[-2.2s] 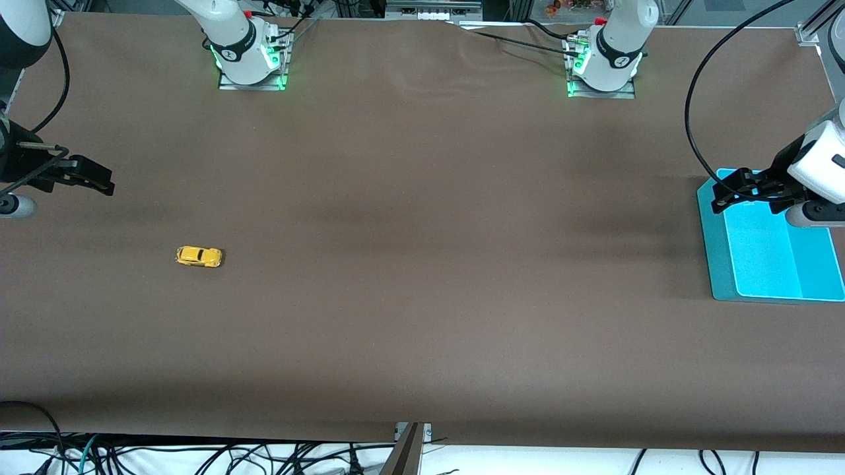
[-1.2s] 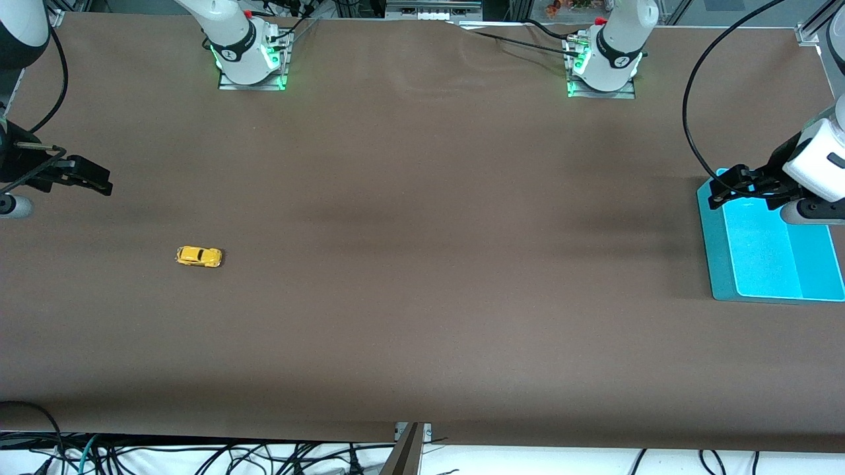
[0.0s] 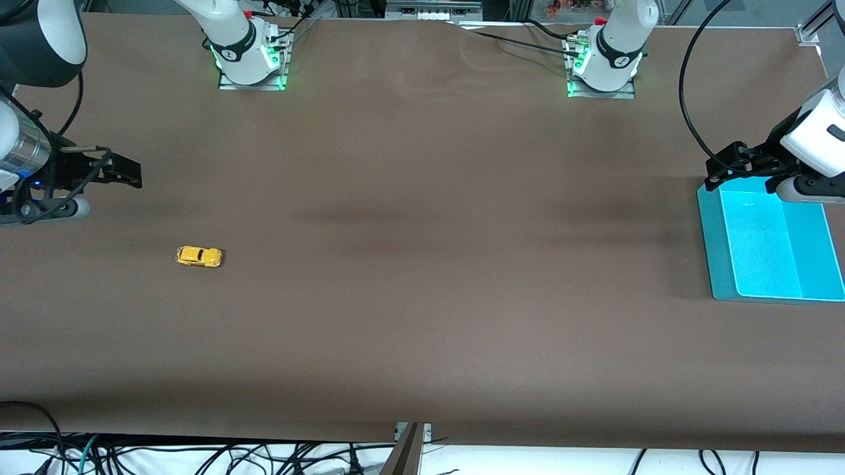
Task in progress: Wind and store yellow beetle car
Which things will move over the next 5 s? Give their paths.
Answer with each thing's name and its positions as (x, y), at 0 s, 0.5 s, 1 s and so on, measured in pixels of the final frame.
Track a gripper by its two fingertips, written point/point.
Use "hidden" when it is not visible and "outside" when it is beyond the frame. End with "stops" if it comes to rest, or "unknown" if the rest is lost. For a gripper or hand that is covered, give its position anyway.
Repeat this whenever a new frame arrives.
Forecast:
yellow beetle toy car: (199, 256) (199, 256) (199, 256) (199, 256) (199, 256) (199, 256) (199, 256) (153, 252) (123, 251) (197, 257) (356, 270)
robot's left gripper: (710, 185)/(765, 187) (704, 185)/(758, 188) (699, 184)/(754, 188) (693, 183)/(748, 188) stops
robot's right gripper: (84, 188)/(137, 183) (82, 221)/(121, 191) (135, 253)/(155, 218) (172, 261)/(183, 227) (183, 263)/(192, 231) (189, 268)/(196, 238) (191, 262)/(195, 247) (146, 259)/(150, 244) (112, 257)/(117, 243) (129, 277)/(138, 246) (129, 284)/(138, 252)

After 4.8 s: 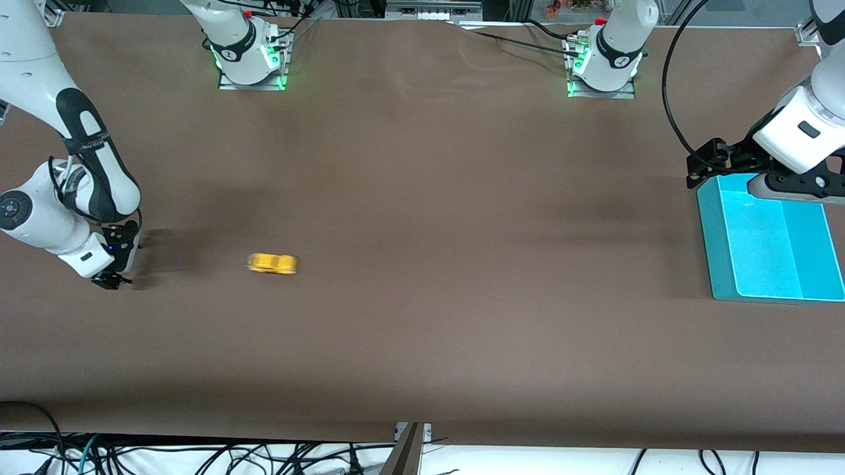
yellow beetle toy car: (272, 264) (476, 278) (643, 288) (682, 293) (685, 293) (685, 293) (685, 293) (685, 293) (685, 293) (687, 289) (696, 263)
robot's left gripper: (691, 183)/(746, 187) (691, 183)/(746, 187) (691, 183)/(746, 187) (690, 183)/(745, 188) (672, 205)/(720, 209) (696, 223)/(738, 239) (687, 258)/(714, 288) (686, 284)/(701, 318) (679, 279)/(690, 310) (682, 285)/(687, 302) (701, 241)/(705, 260)
robot's right gripper: (128, 281)/(137, 249) (131, 293)/(146, 260) (155, 293)/(178, 262) (197, 278)/(228, 257) (174, 261)/(215, 249) (120, 221)/(171, 209) (45, 187)/(107, 179) (19, 171)/(79, 169) (21, 171)/(81, 169) (23, 171)/(82, 169) (31, 172)/(88, 171)

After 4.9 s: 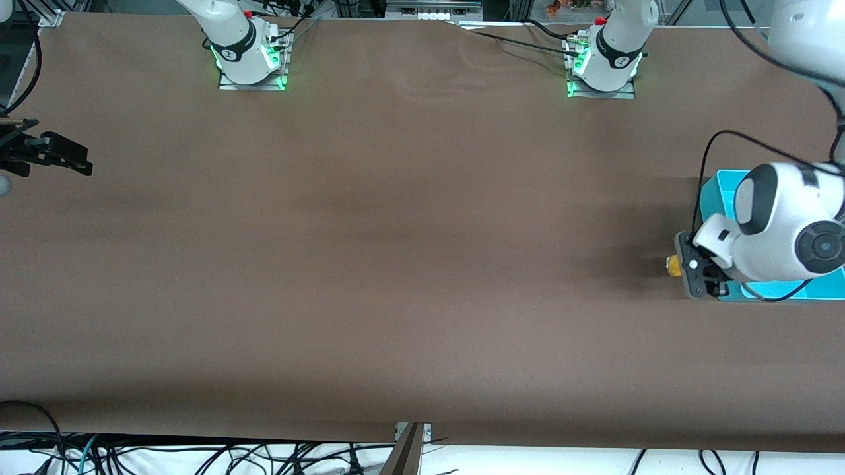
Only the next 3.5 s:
yellow beetle toy car: (689, 265) (716, 258) (743, 251) (755, 248) stops
robot's left gripper: (688, 256)/(692, 274) (774, 223)/(776, 242) (760, 239)/(760, 255) (780, 224)/(782, 261) (757, 215)/(778, 255) (709, 224)/(747, 257) (685, 208)/(734, 215) (679, 183)/(725, 186)

